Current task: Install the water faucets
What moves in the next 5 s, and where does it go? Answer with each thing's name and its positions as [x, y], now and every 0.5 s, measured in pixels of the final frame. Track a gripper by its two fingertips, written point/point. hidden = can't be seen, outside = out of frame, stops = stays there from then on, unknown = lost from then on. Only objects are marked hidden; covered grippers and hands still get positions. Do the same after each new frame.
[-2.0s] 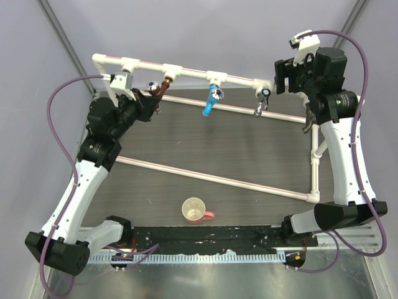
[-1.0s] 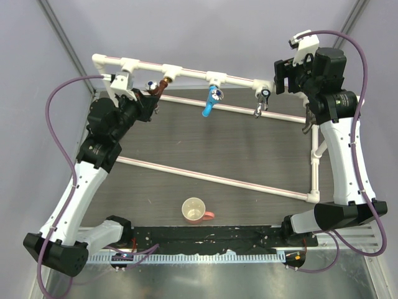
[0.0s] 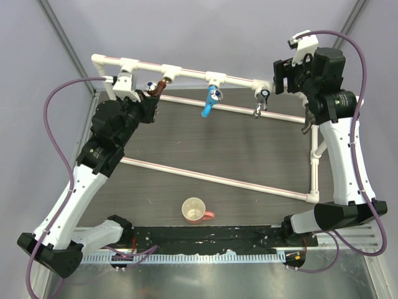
brown faucet: [157, 95] [158, 94] [159, 94] [160, 93] [161, 93] [162, 92] [162, 92] [163, 91] stops
robot's left gripper: [155, 98]/[156, 98] [157, 98]/[158, 98] [159, 97]/[160, 97] [160, 95]/[161, 96] [161, 96]/[162, 96] [161, 95]/[162, 95] [159, 94]/[160, 94] [163, 95]/[164, 95] [165, 96]/[166, 96] [166, 97]/[167, 97] [164, 95]/[172, 103]

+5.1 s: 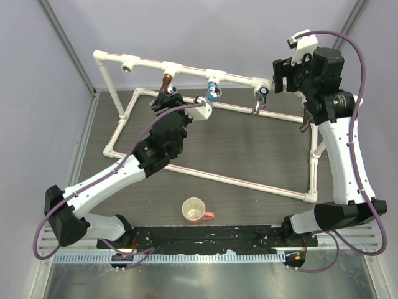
robot's left gripper: [164, 94]/[175, 105] [147, 89]/[173, 100] [123, 100]/[139, 90] [151, 109]/[149, 94] [159, 104]/[156, 88] [159, 100]/[158, 92] [155, 95]/[156, 91] [156, 94]/[160, 91] [166, 98]/[172, 100] [165, 97]/[191, 109] [142, 92]/[169, 91]

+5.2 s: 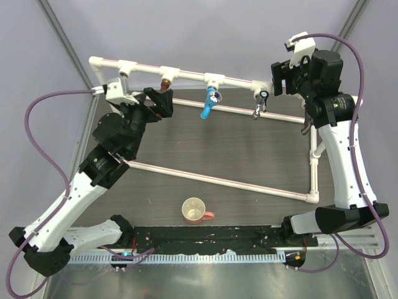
robot's left gripper: [146, 93]/[170, 89] [160, 96]/[179, 93] [160, 97]/[179, 95] [143, 102]/[163, 96] [150, 102]/[170, 104] [155, 99]/[167, 105] [157, 99]/[162, 104] [159, 98]/[173, 115] [128, 97]/[158, 103] [126, 113]/[136, 99] [150, 107]/[152, 91]

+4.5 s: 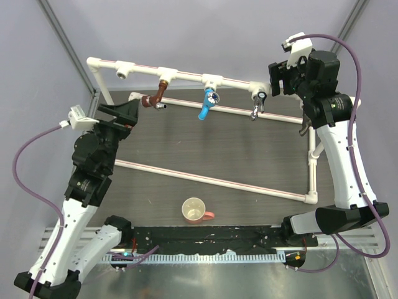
robot's left gripper: [126, 113]/[136, 99] [151, 107]/[152, 91] [155, 104]/[156, 92] [152, 99]/[153, 97] [154, 98]/[158, 98] [156, 101]/[160, 104] [154, 100]/[171, 116] [124, 102]/[153, 101] [121, 114]/[132, 99] [145, 111]/[149, 94] [157, 105]/[158, 91]

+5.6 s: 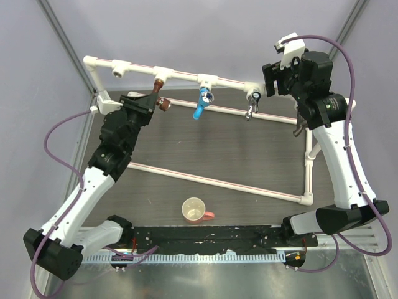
brown faucet: [156, 97] [153, 97] [151, 98] [150, 97] [149, 97] [149, 97] [148, 97] [143, 96] [142, 96] [145, 96] [149, 98]
robot's left gripper: [152, 98]/[154, 94] [148, 97]/[154, 96] [149, 98]/[154, 102] [145, 97]/[163, 115] [113, 99]/[140, 94] [137, 113]/[145, 97] [155, 106]/[153, 90] [151, 100]/[151, 96] [147, 101]/[151, 98] [147, 104]/[153, 105] [145, 106]/[152, 109]
robot's right gripper: [265, 81]/[287, 72] [263, 81]/[285, 72] [262, 81]/[284, 72] [262, 81]/[284, 72] [262, 81]/[284, 72] [262, 81]/[284, 72] [262, 81]/[284, 72] [259, 82]/[281, 72] stops

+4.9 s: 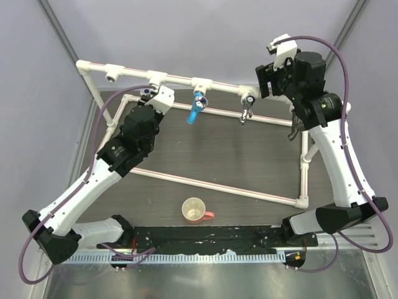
robot's left gripper: [145, 106]/[152, 109] [144, 105]/[167, 117] [122, 101]/[151, 100] [116, 104]/[138, 95] [130, 102]/[149, 93] [139, 104]/[156, 95] [141, 104]/[150, 99] [143, 98]/[148, 98] [151, 102]/[159, 105] [153, 105]/[174, 118] [122, 107]/[147, 101]

